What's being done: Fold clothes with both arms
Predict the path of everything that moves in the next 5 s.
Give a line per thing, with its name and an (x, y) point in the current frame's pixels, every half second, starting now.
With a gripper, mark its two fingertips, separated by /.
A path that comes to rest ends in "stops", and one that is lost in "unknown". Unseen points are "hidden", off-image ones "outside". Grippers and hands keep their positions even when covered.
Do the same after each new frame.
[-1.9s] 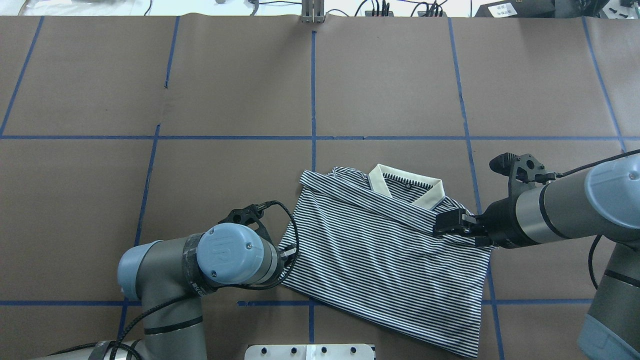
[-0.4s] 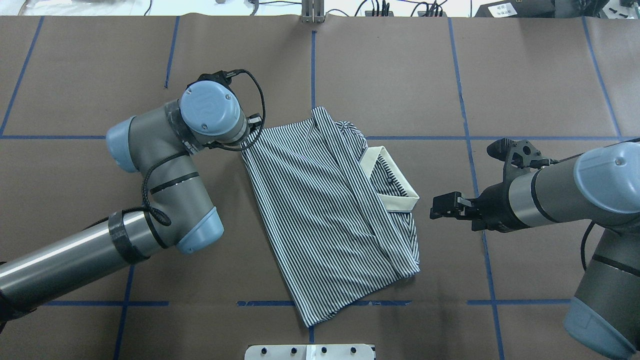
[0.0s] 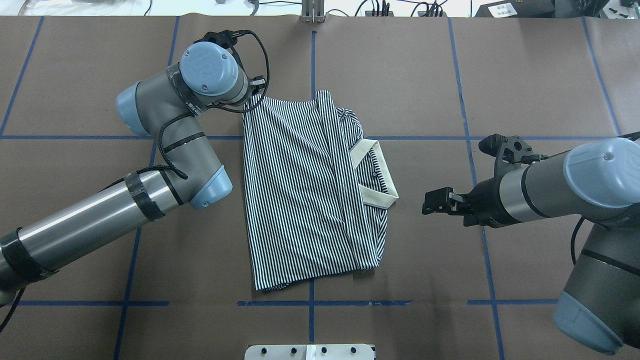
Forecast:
striped shirt with white collar: (312, 190) (305, 177) stops
robot's left gripper: (246, 96)/(247, 96) (257, 80)/(258, 80) (239, 75)/(261, 69) (218, 89)/(252, 82) (194, 101)/(233, 98) (187, 108)/(227, 106) (186, 108)/(227, 107) (187, 109)/(227, 108) (188, 111)/(229, 109) (193, 116)/(233, 113) (199, 123)/(238, 119)
robot's right gripper: (424, 210)/(462, 220) (423, 207)/(460, 217) (414, 195)/(451, 206) (387, 180)/(427, 186) (344, 180)/(384, 180) (328, 221)/(367, 219) (327, 241)/(365, 237) (331, 248)/(369, 243) (338, 247)/(376, 242) (373, 230)/(410, 224) (400, 209)/(439, 200)

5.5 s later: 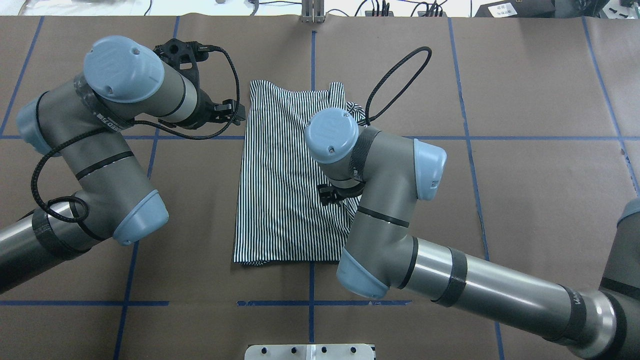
robot's right gripper: (342, 203)/(379, 192) (341, 218)/(376, 206) (351, 211)/(385, 199) (409, 177)/(445, 164) (396, 143)/(432, 129) (336, 135)/(369, 122) (332, 157)/(364, 144) (342, 158)/(373, 144) (358, 148)/(389, 134) (421, 114)/(453, 97) (385, 91)/(419, 75)

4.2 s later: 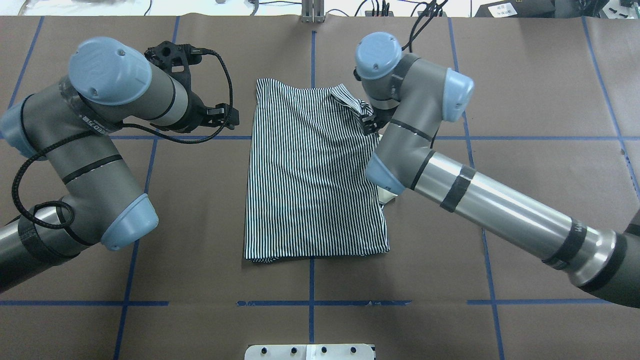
robot's left gripper: (192, 128)/(232, 125) (192, 128)/(232, 125) (186, 124)/(226, 122) (174, 117)/(215, 116) (172, 121)/(213, 120) (174, 123)/(214, 122) (176, 124)/(217, 122) (181, 132)/(221, 125) (185, 134)/(225, 126) stops
robot's right gripper: (383, 132)/(415, 118) (421, 102)/(454, 85) (361, 91)/(394, 77) (334, 98)/(365, 84) (332, 106)/(362, 92) (355, 91)/(385, 77) (389, 62)/(419, 45) (372, 73)/(406, 62) (355, 99)/(387, 88) (363, 102)/(394, 91) (382, 97)/(413, 85)

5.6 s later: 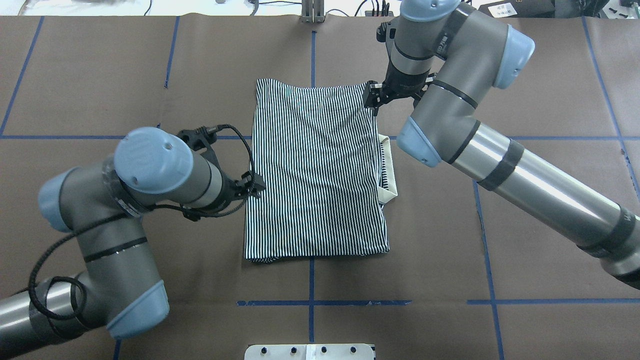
robot's left gripper: (218, 209)/(256, 193) (230, 251)/(264, 231) (234, 259)/(265, 240) (238, 261)/(266, 244) (251, 255)/(259, 251) (256, 252)/(257, 252) (255, 249)/(256, 248) stops
robot's right gripper: (375, 114)/(413, 109) (385, 146)/(425, 148) (384, 150)/(424, 152) (383, 150)/(423, 152) (382, 150)/(422, 152) (380, 152)/(420, 157) (355, 182)/(394, 196) (335, 218)/(368, 243) (338, 230)/(368, 255) (343, 227)/(373, 252) (347, 225)/(376, 250)

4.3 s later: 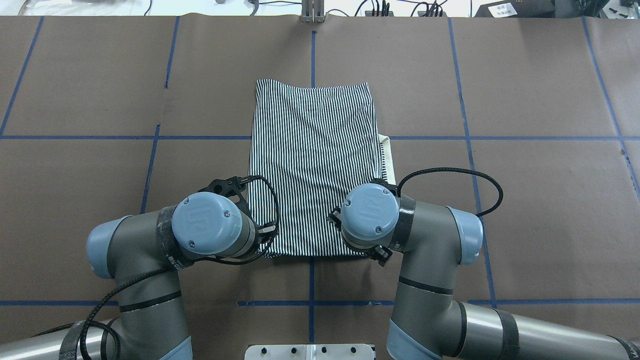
striped shirt with white collar: (316, 172) (316, 172) (316, 172) (316, 172) (317, 173) (312, 185) (301, 211) (299, 214) (300, 200) (301, 187) (300, 175)
robot's left gripper: (255, 244)/(256, 243) (255, 244)/(256, 244) (255, 243)/(256, 243) (255, 243)/(256, 242) (254, 242)/(255, 241) (255, 253)/(256, 253) (246, 305)/(248, 305) (243, 285)/(244, 285) (238, 236)/(239, 236) (235, 215)/(236, 214) (218, 154)/(228, 150)
robot's right gripper: (341, 229)/(371, 254) (346, 225)/(375, 250) (346, 229)/(374, 252) (350, 236)/(366, 249) (354, 241)/(356, 243) (349, 240)/(351, 242) (350, 268)/(352, 270) (348, 268)/(350, 269) (335, 223)/(338, 225) (333, 187)/(335, 189) (318, 121)/(321, 123)

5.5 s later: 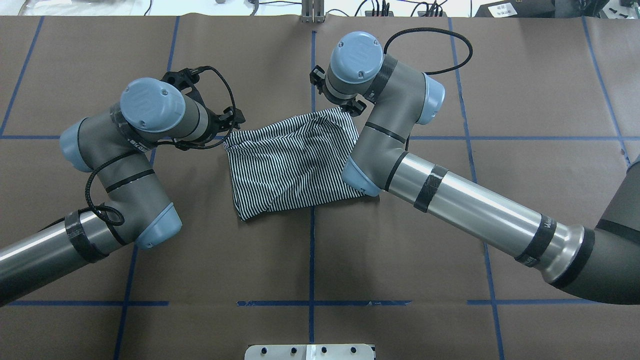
robot's left gripper: (206, 141)/(236, 127) (203, 138)/(237, 123) (226, 154)/(258, 139) (242, 150)/(273, 135) (236, 118)/(266, 105) (207, 79)/(239, 69) (136, 31)/(171, 27) outside outside outside outside
robot's right gripper: (322, 92)/(342, 108) (327, 80)/(356, 99) (357, 55)/(388, 72) (372, 49)/(404, 65) (380, 49)/(412, 65) (386, 46)/(418, 61) (447, 28)/(483, 33) (572, 40)/(611, 35) outside outside outside

